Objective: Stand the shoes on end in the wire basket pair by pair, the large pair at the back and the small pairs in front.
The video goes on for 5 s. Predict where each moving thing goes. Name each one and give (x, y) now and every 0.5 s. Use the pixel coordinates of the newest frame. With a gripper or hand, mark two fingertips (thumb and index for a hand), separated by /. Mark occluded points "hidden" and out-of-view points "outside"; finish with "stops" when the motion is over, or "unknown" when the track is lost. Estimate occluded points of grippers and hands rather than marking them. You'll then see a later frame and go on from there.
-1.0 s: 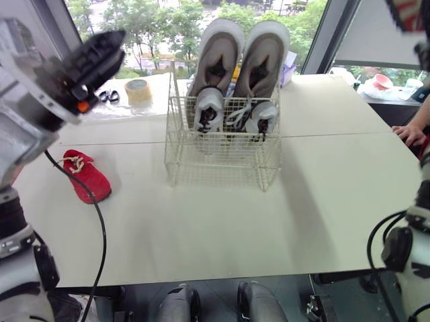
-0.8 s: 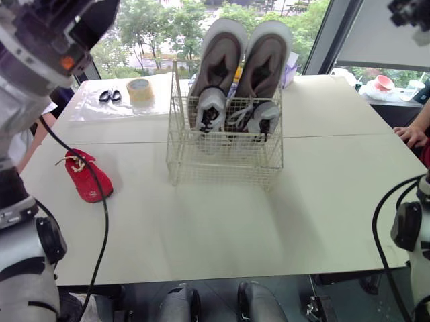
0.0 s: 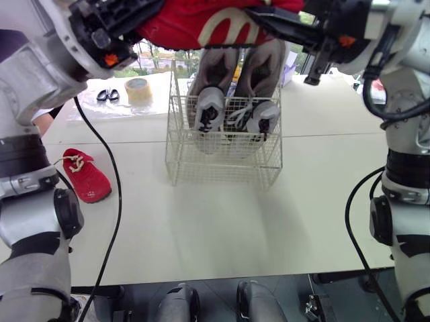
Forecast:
small red shoe: (218, 17) (153, 0) (187, 3) (201, 15) (215, 28) (230, 68) (245, 107) (259, 146) stops
left gripper: (176, 0)/(173, 3) (124, 0)/(128, 0) (163, 0)/(167, 5) (174, 14)/(176, 26) (185, 28)/(186, 47) (178, 65)/(187, 78) (171, 101)/(187, 109) (164, 138)/(187, 140) (124, 115)/(149, 113) (107, 135)/(122, 135) (90, 154)/(95, 157)
right gripper: (243, 11)/(259, 0) (280, 26)/(309, 0) (261, 0)/(275, 0) (267, 0)/(279, 0) (274, 0)/(284, 0) (268, 45)/(275, 36) (262, 90)/(267, 72) (256, 135)/(259, 107) (274, 97)/(278, 58) (274, 119)/(275, 77) (274, 142)/(272, 97)
hand on the right: outside outside (399, 137)/(408, 150) (403, 142)/(413, 156) (407, 148)/(418, 162) outside outside outside outside outside outside

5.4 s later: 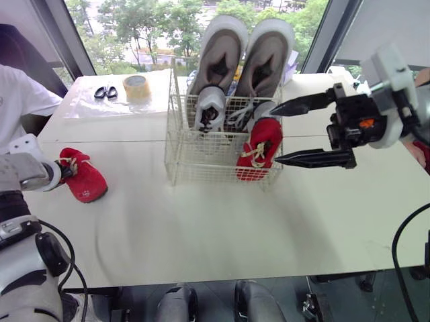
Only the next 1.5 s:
small red shoe: (83, 175) (80, 92) (167, 78) (198, 108)
left gripper: (76, 169)/(74, 174) (78, 102)/(75, 106) (151, 75)/(156, 78) (180, 103)/(187, 105)
right gripper: (273, 160)/(269, 112) (275, 142)/(272, 99) (274, 133)/(271, 95) (277, 141)/(277, 109)

